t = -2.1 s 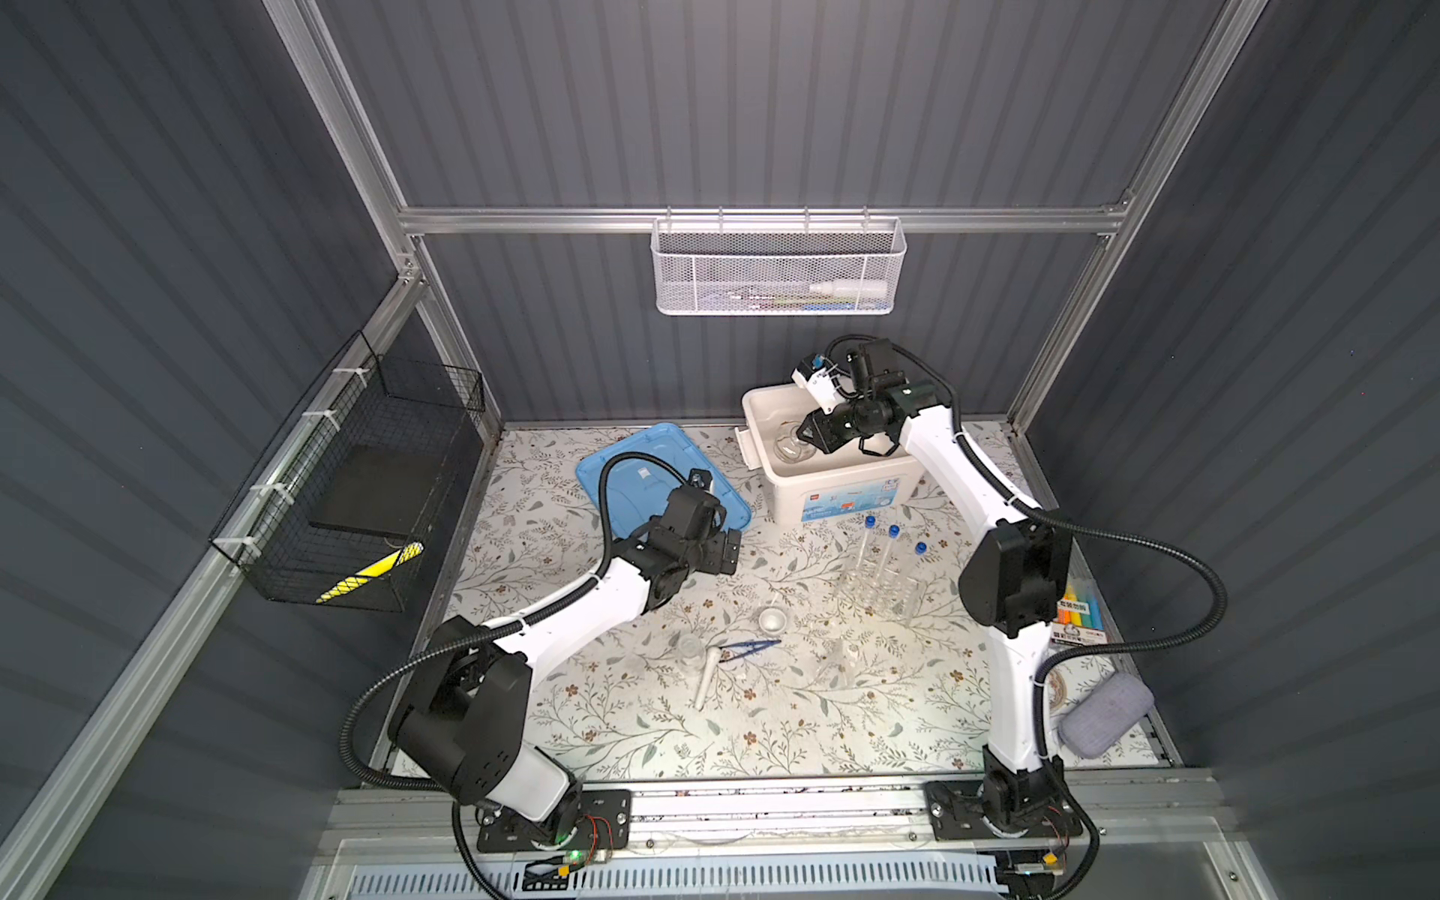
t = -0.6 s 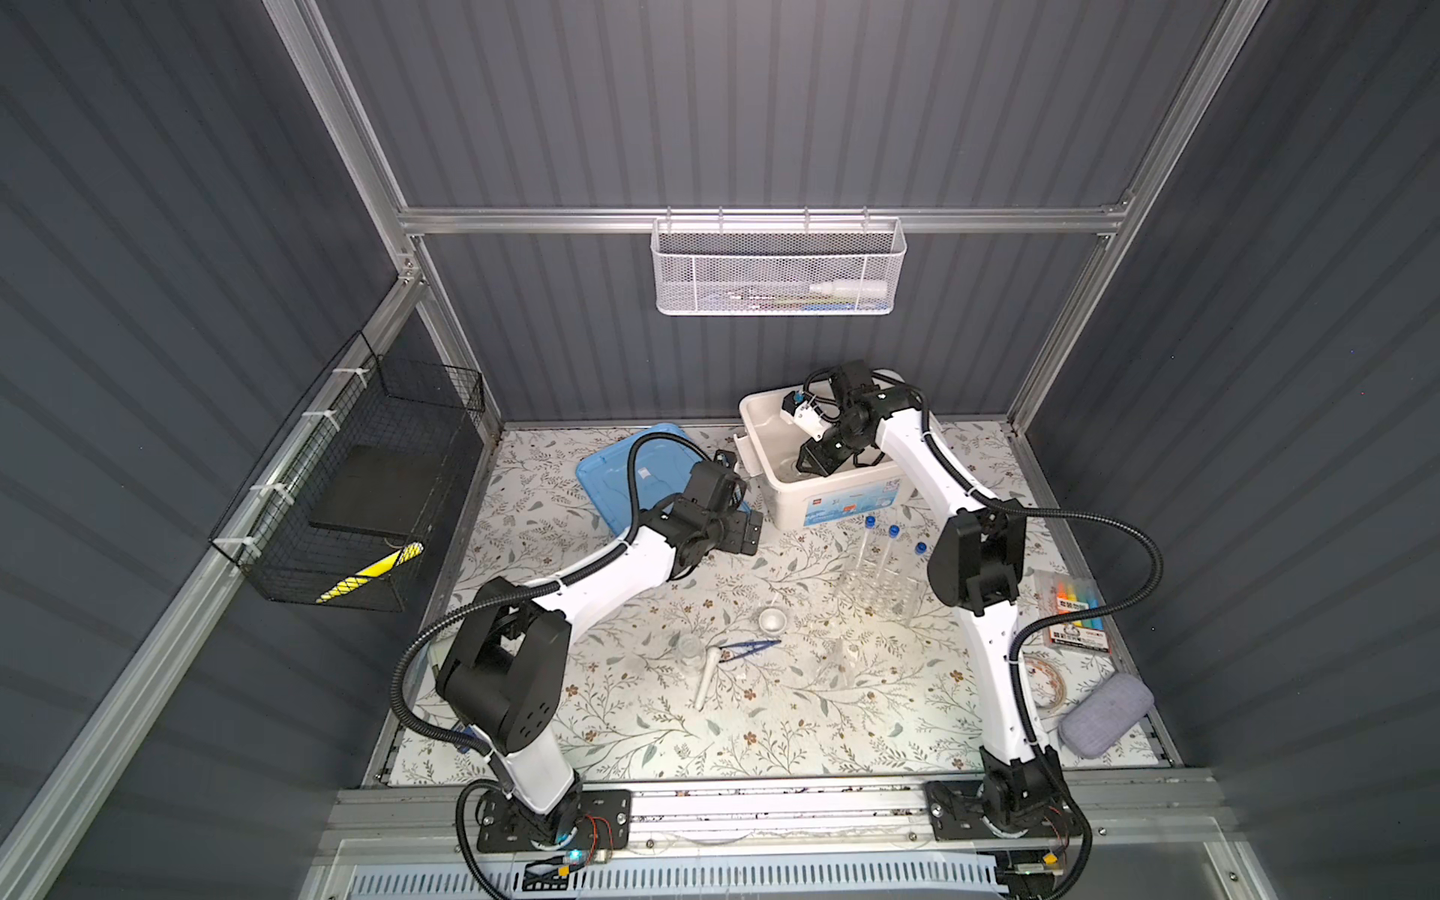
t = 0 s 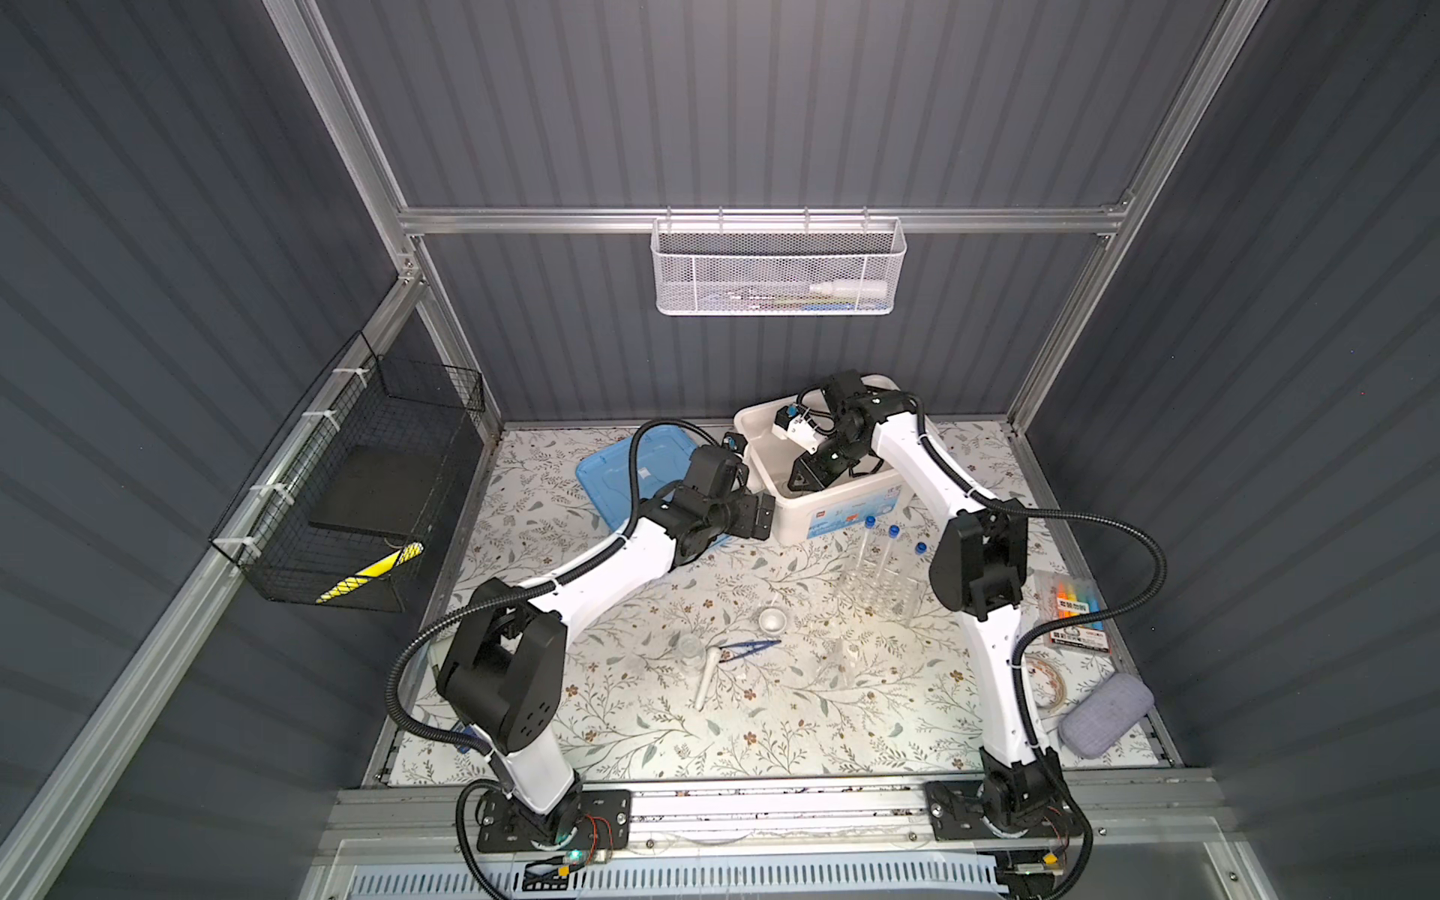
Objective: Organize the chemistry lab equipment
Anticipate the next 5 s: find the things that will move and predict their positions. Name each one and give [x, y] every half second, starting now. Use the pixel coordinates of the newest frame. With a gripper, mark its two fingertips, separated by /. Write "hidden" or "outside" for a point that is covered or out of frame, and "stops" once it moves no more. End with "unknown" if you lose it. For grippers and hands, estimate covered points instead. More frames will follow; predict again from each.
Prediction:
robot's left gripper: [721, 496]/[772, 508] [725, 494]/[776, 505] [727, 493]/[777, 504] [727, 493]/[778, 504] [723, 491]/[774, 502] [707, 490]/[760, 500] [672, 527]/[729, 533] [662, 589]/[721, 593] [652, 628]/[708, 628] [666, 639]/[708, 638] [675, 646]/[704, 646]
robot's right gripper: [789, 488]/[796, 482] [794, 471]/[803, 467] [788, 486]/[796, 481] [787, 496]/[796, 491] [780, 495]/[797, 488] [775, 474]/[807, 464] [785, 455]/[829, 445] [811, 450]/[857, 442] [833, 444]/[881, 439] stops

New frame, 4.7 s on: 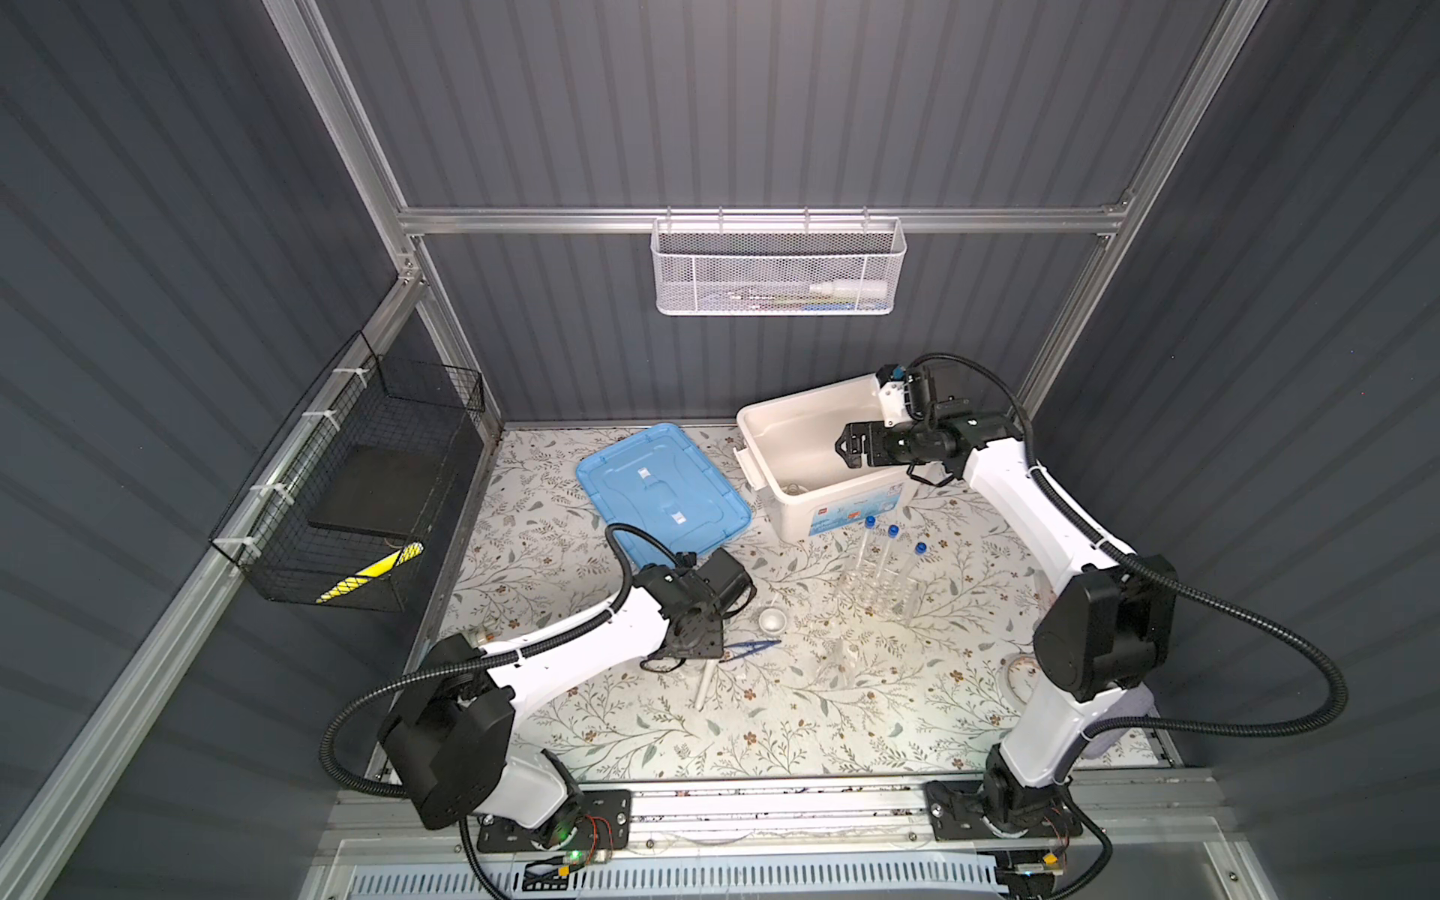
white pestle: [706, 677] [706, 677] [706, 677] [704, 677] [695, 676] [683, 675] stops
robot's left gripper: [670, 643]/[708, 642] [677, 646]/[702, 646] [680, 646]/[699, 646] [683, 633]/[702, 634] [690, 605]/[708, 606] [699, 563]/[716, 565] [715, 505]/[732, 507] [739, 449]/[756, 451] [759, 417]/[776, 421] [771, 406]/[787, 411] [777, 402]/[792, 407]
robot's right gripper: [837, 447]/[885, 444] [838, 451]/[886, 448] [840, 453]/[889, 450] [843, 455]/[892, 452] [850, 449]/[900, 447] [863, 449]/[914, 450] [882, 447]/[933, 449] [908, 445]/[960, 452] [916, 449]/[958, 455] [908, 456]/[937, 461] [914, 450]/[951, 456]

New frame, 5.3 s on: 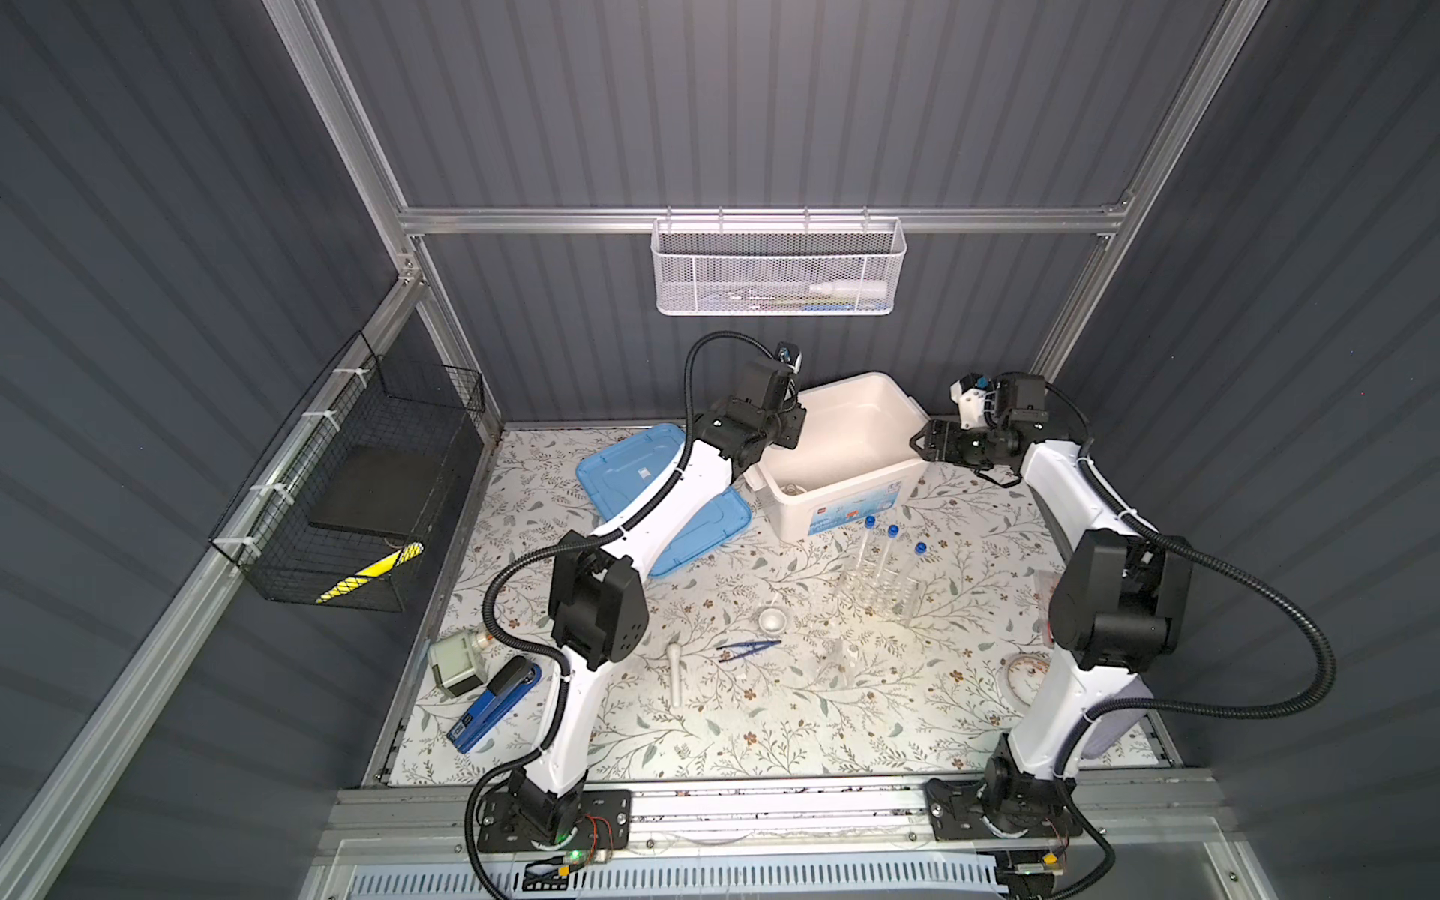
clear glass flask: [796, 488] [788, 488] [774, 489] [760, 490] stops
robot's left gripper: [778, 405]/[794, 410] [782, 404]/[797, 409] [778, 404]/[793, 410] [769, 418]/[784, 423] [767, 417]/[782, 421] [767, 426]/[781, 428] [765, 429]/[779, 431] [762, 438]/[776, 440] [759, 439]/[778, 441] [751, 439]/[783, 444] [743, 417]/[792, 424]
robot's right gripper: [910, 442]/[946, 449] [901, 442]/[927, 448] [896, 463]/[919, 469] [895, 472]/[917, 478] [894, 473]/[917, 480] [892, 476]/[915, 483] [891, 478]/[914, 485] [891, 479]/[914, 485] [891, 476]/[921, 484] [899, 468]/[939, 477] [921, 474]/[970, 481]

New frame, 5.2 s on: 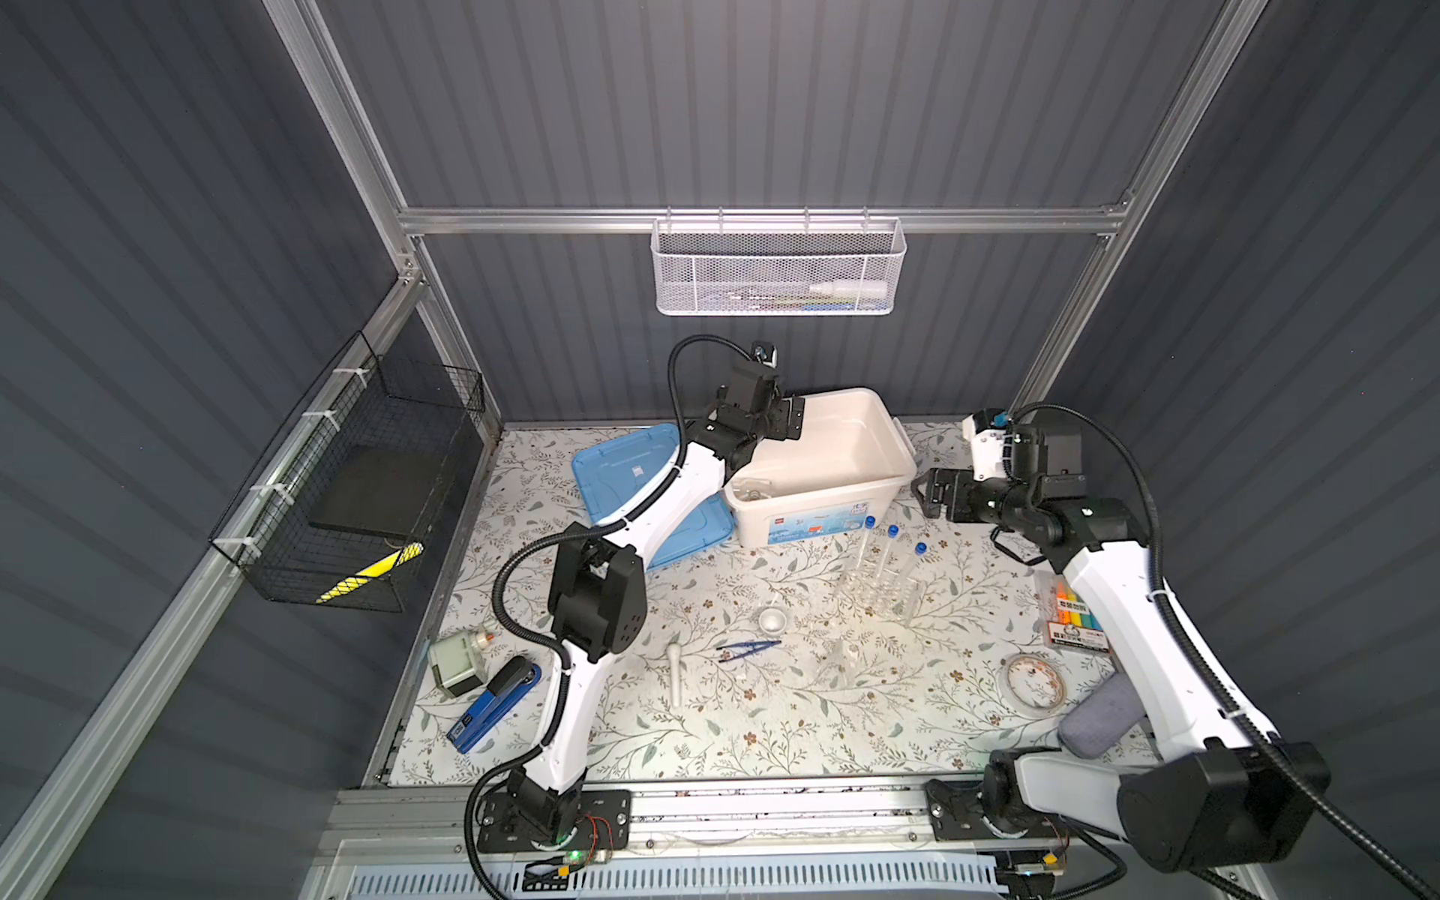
robot's left gripper: [744, 397]/[796, 403] [717, 406]/[772, 414] [669, 451]/[727, 457] [626, 498]/[685, 499] [610, 529]/[669, 525] [606, 539]/[665, 535] [606, 540]/[665, 536] [605, 544]/[664, 540] [605, 545]/[664, 541] [604, 549]/[662, 545] [602, 557]/[660, 553]
robot's right gripper: [912, 486]/[964, 488] [854, 540]/[903, 523] [776, 601]/[817, 573] [752, 624]/[791, 600] [753, 635]/[788, 615] [757, 632]/[792, 614] [758, 633]/[791, 617] [759, 634]/[788, 620] [762, 632]/[785, 621] [763, 629]/[786, 618] [766, 615]/[790, 604]

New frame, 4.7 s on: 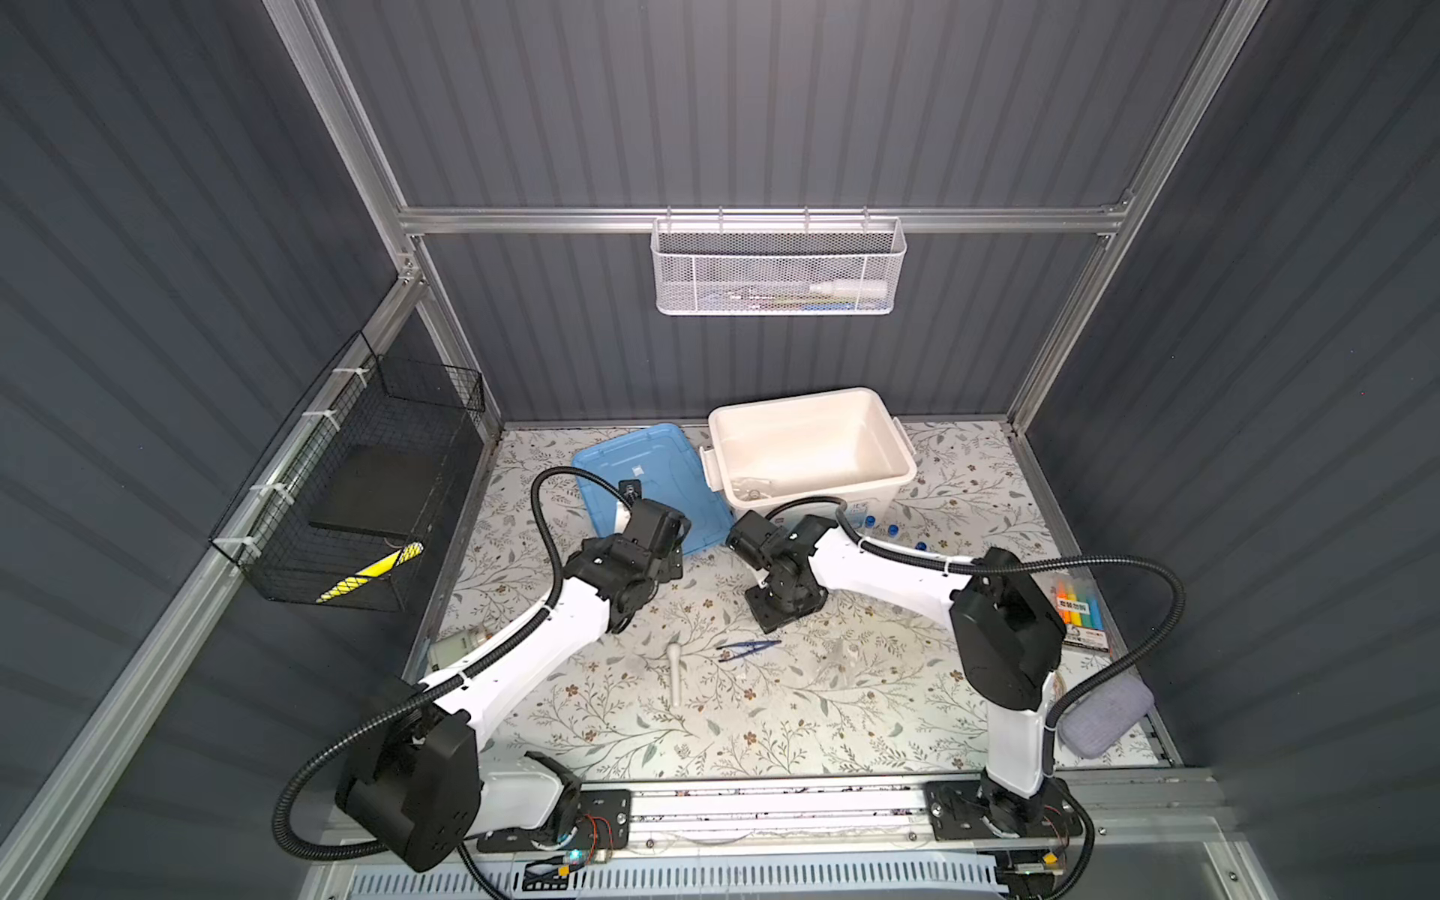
robot's left gripper: [604, 550]/[662, 546] [599, 566]/[657, 561] [595, 593]/[655, 586] [613, 614]/[672, 608] [618, 634]/[677, 626] [619, 640]/[678, 631] [622, 644]/[680, 636] [621, 649]/[680, 640] [623, 652]/[681, 645] [632, 657]/[684, 650] [649, 665]/[693, 659]
robot's right gripper: [763, 624]/[787, 613] [764, 603]/[788, 591] [776, 549]/[801, 538] [817, 487]/[843, 478] [807, 466]/[830, 459] [795, 471]/[817, 466] [792, 478]/[814, 474] [793, 491]/[814, 487] stops

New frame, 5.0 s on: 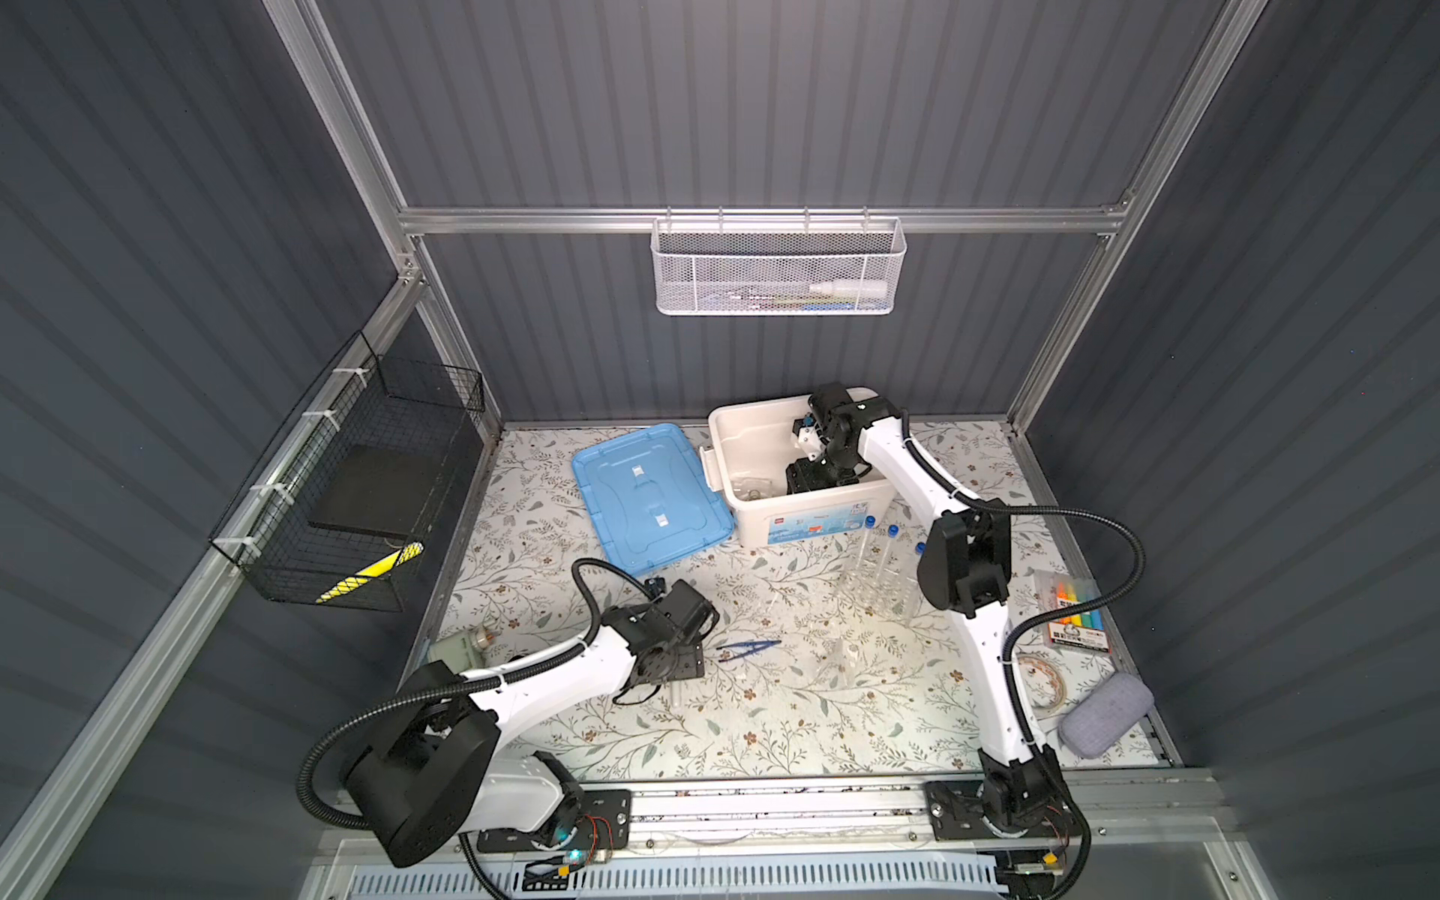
robot's left gripper: [648, 665]/[692, 659] [660, 672]/[691, 668] [672, 669]/[686, 667] [677, 668]/[686, 667] [685, 648]/[694, 647] [706, 598]/[715, 598] [724, 514]/[733, 515] [763, 438]/[772, 439] [783, 420]/[790, 423] [783, 437]/[789, 440] [790, 437]/[796, 441]
robot's right gripper: [787, 502]/[819, 496] [788, 471]/[825, 465] [799, 472]/[845, 465] [822, 457]/[873, 449] [839, 463]/[894, 455] [853, 483]/[909, 474] [870, 486]/[927, 480] [907, 477]/[959, 483] [895, 475]/[940, 484] [885, 468]/[923, 477] [882, 469]/[918, 478]

